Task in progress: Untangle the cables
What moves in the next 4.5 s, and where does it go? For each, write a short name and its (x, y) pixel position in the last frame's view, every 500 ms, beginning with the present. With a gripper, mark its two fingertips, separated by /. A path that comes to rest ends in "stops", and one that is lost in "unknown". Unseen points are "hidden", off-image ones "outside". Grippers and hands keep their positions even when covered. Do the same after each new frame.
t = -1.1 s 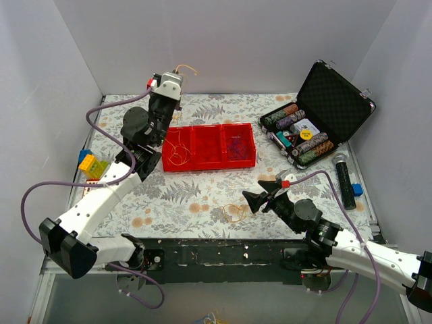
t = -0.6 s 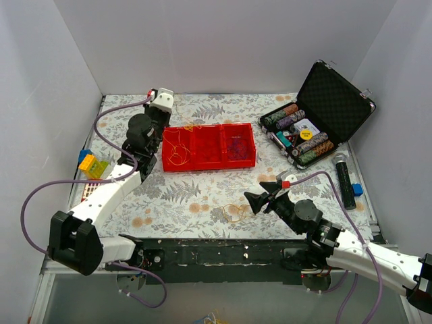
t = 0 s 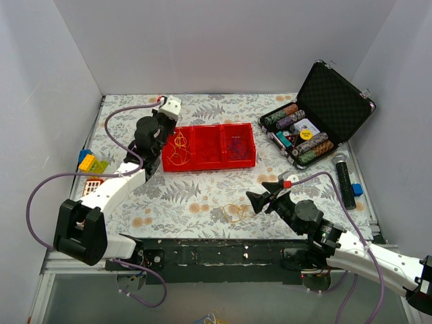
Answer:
thin yellow cable: (236, 213) (236, 213) (236, 213) (236, 213) (234, 214) (237, 195) (217, 150) (188, 128) (180, 137) (179, 146)
robot's left gripper: (171, 110)/(172, 110) (168, 126)/(183, 135) (218, 161)/(223, 188) (225, 198)/(222, 215) (225, 205)/(224, 211) (232, 195)/(232, 197) (208, 129)/(209, 130) (173, 125)/(175, 125) (166, 144)/(167, 144) (165, 147)/(168, 147)
robot's right gripper: (247, 192)/(262, 183) (247, 192)/(262, 183) (249, 193)/(265, 185) (255, 187)/(270, 181) (257, 186)/(272, 180) (260, 184)/(274, 179) stops

